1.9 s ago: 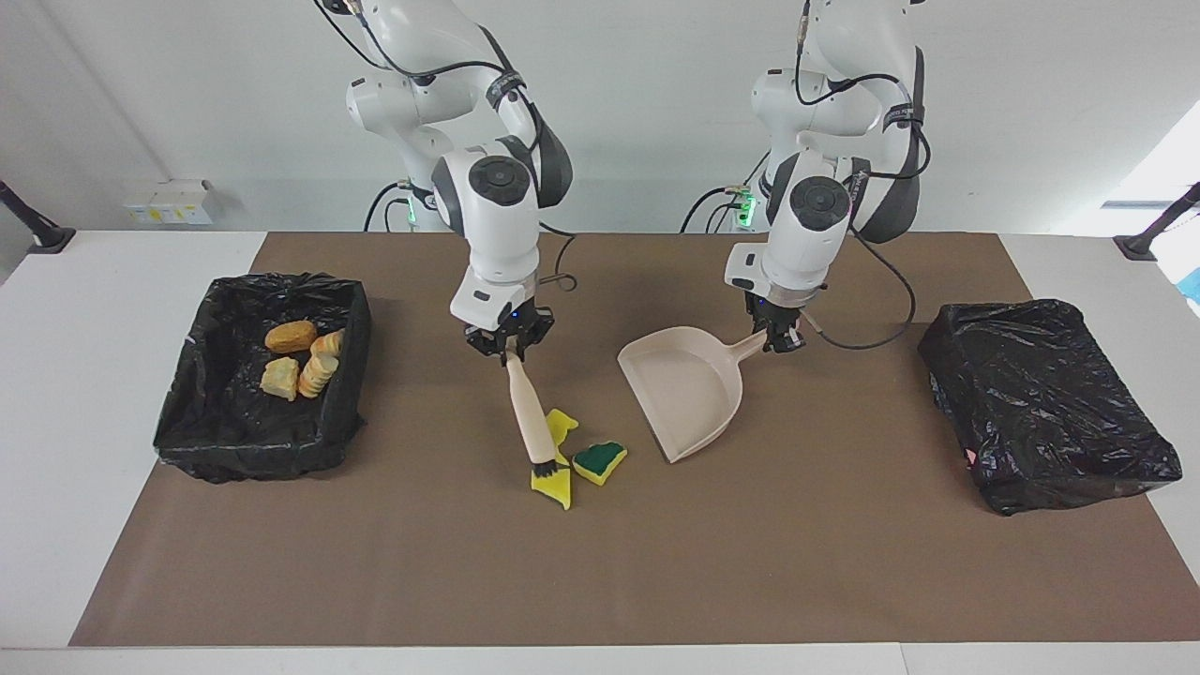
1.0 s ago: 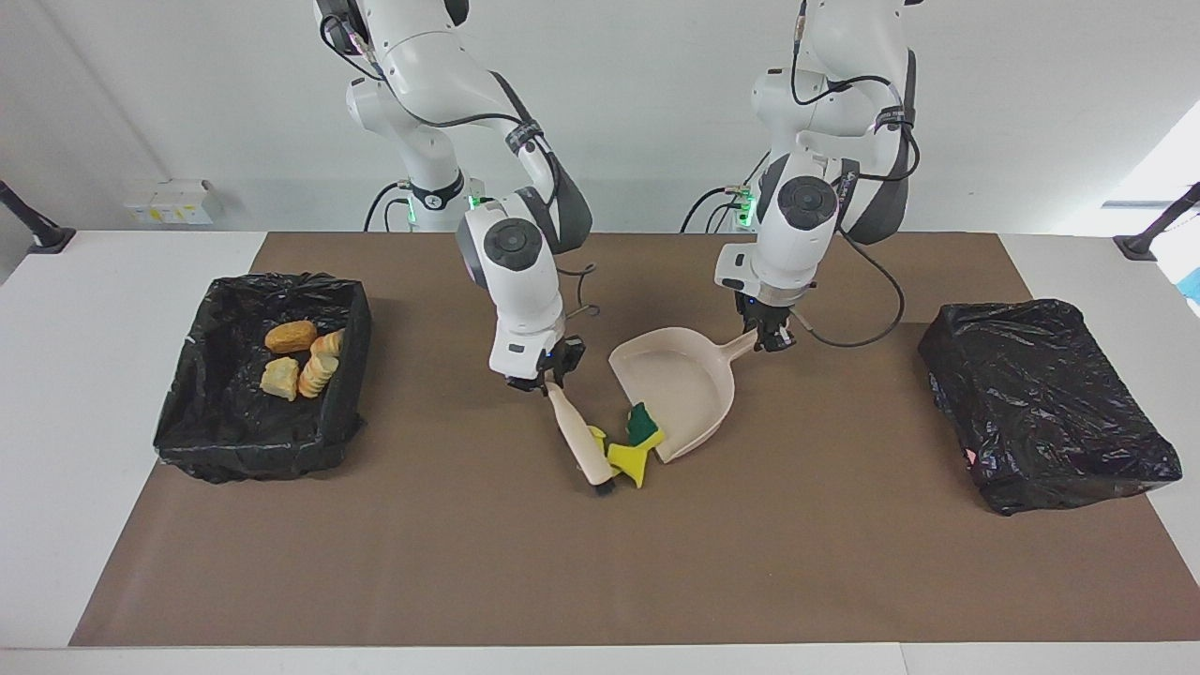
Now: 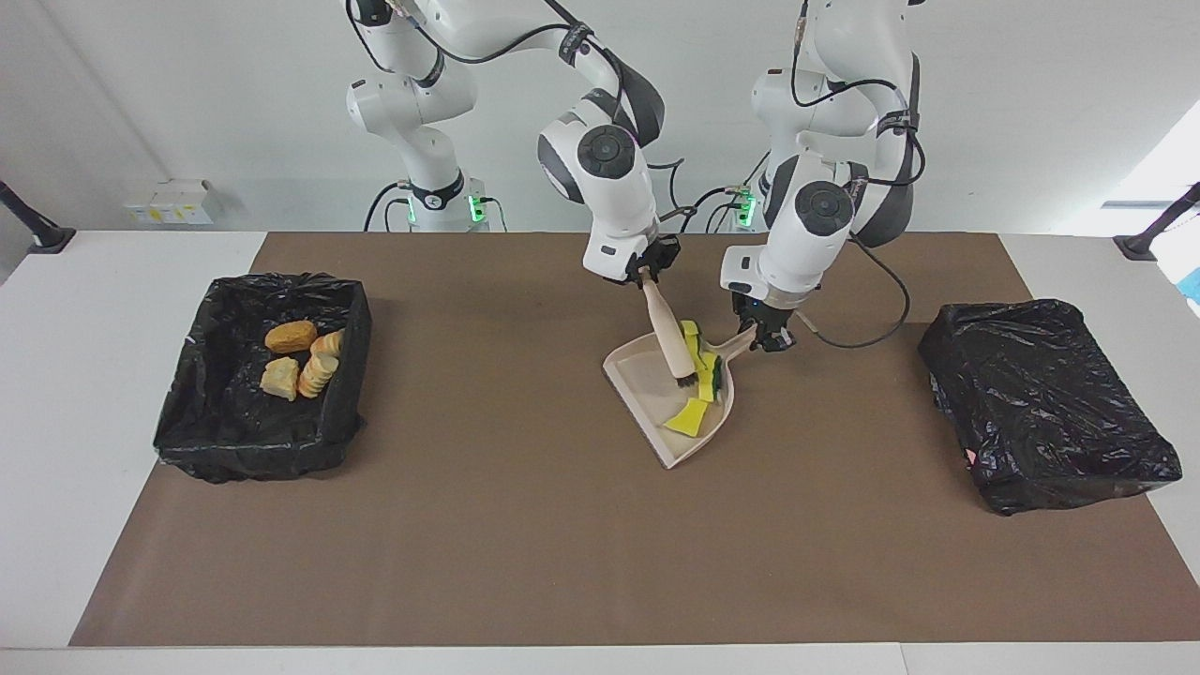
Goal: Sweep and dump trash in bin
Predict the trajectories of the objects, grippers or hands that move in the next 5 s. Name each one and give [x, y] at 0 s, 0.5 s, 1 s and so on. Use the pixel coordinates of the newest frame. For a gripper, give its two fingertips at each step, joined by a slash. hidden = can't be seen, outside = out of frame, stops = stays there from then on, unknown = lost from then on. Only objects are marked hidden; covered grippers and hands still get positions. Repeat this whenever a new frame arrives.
beige hand brush: [668, 332] [653, 331] [641, 326] [639, 327] [626, 307] [626, 288] [633, 276] [643, 263] [648, 260] [643, 264] [636, 258]
beige dustpan: [671, 392] [681, 399] [682, 399] [681, 399] [687, 403] [695, 405] [716, 400] [775, 383] [863, 360] [972, 337] [1058, 335]
narrow yellow sponge piece: [690, 341] [685, 346] [673, 342] [665, 360] [662, 370] [668, 371] [690, 366] [752, 349] [841, 326] [949, 303] [1033, 300]
yellow sponge wedge: [686, 416] [696, 424] [699, 425] [698, 426] [705, 430] [715, 431] [736, 427] [792, 412] [879, 391] [987, 368] [1071, 361]
green and yellow sponge piece: [711, 375] [695, 386] [688, 388] [685, 388] [664, 395] [661, 399] [682, 394] [742, 376] [831, 352] [941, 330] [1024, 328]
robot's left gripper: [744, 335]/[754, 348] [751, 338]/[761, 351] [752, 337]/[763, 349] [749, 336]/[760, 349] [755, 339]/[767, 351] [758, 338]/[770, 351] [787, 330]/[800, 343] [852, 318]/[864, 332] [945, 303]/[957, 318] [1068, 284]/[1082, 300] [1159, 268]/[1174, 283]
robot's right gripper: [640, 286]/[653, 281] [629, 283]/[642, 278] [611, 277]/[625, 273] [610, 294]/[621, 289] [584, 260]/[596, 256] [599, 242]/[611, 238] [603, 221]/[617, 219] [625, 217]/[638, 215] [635, 223]/[647, 221] [634, 228]/[653, 227] [612, 219]/[659, 218]

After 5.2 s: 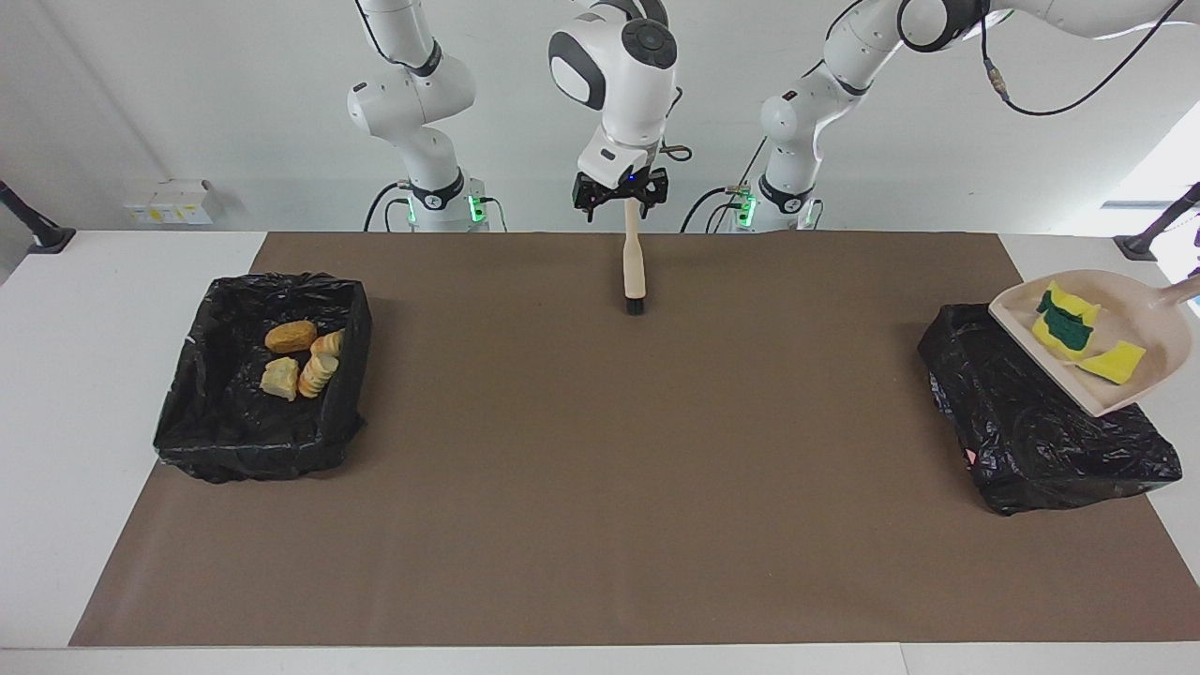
beige dustpan: [1099, 337] [1129, 358] [1139, 377] [1154, 379] [1152, 381] [1128, 371] [999, 374] [826, 384] [703, 391] [674, 410] [645, 433]
narrow yellow sponge piece: [1071, 304] [1104, 326] [1085, 354] [1058, 363] [1060, 368] stops
yellow sponge wedge: [1112, 362] [1138, 384] [1115, 408] [1102, 422] [1112, 458] stops
green and yellow sponge piece: [1063, 332] [1095, 352] [1076, 383] [1047, 395] stops
robot's left gripper: [1198, 274]/outside outside outside outside outside outside [1055, 280]/[1077, 293] [843, 279]/[863, 285] [704, 300]/[723, 303] [637, 343]/[654, 345] [638, 352]/[655, 353]
robot's right gripper: [590, 219]/[639, 216] [504, 237]/[558, 219] [409, 261]/[466, 238] [358, 273]/[422, 255] [241, 290]/[311, 284] [251, 234]/[318, 235] [254, 218]/[320, 220] stops

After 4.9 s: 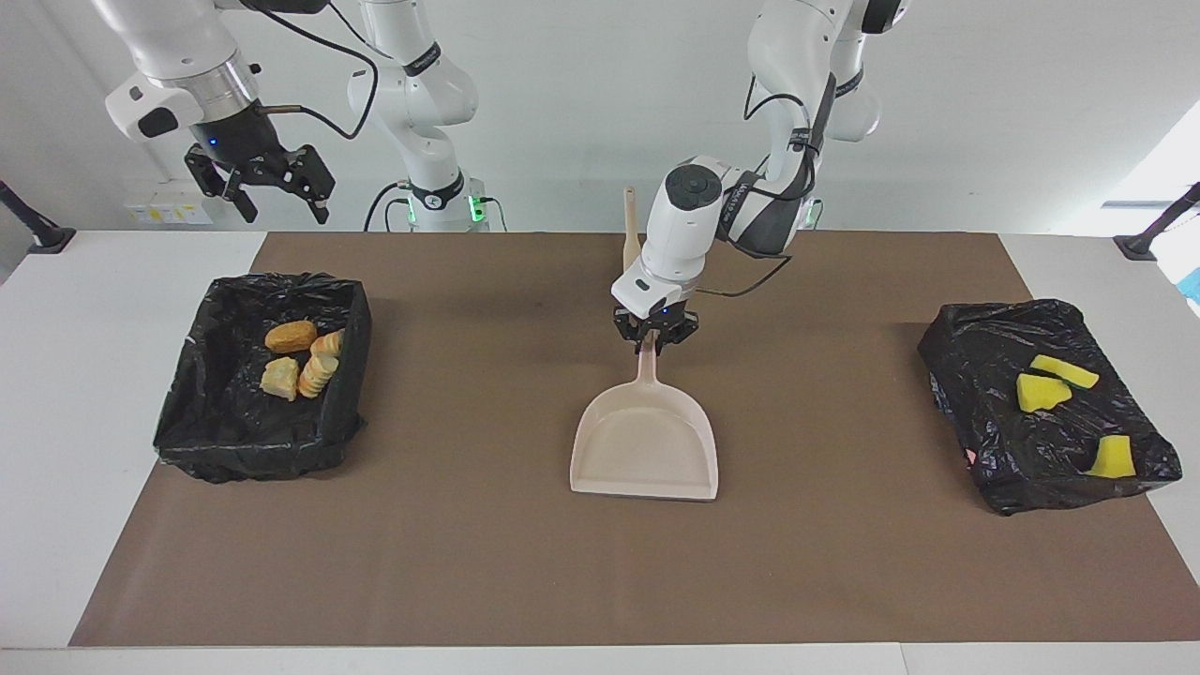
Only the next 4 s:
robot's left gripper: [638, 351]/[655, 353] [634, 350]/[651, 351] [633, 348]/[683, 350] [725, 347]/[777, 352] [836, 335]/[889, 343] [925, 312]/[988, 319] [944, 234]/[1013, 242] [929, 222]/[997, 227] [924, 223]/[990, 228]

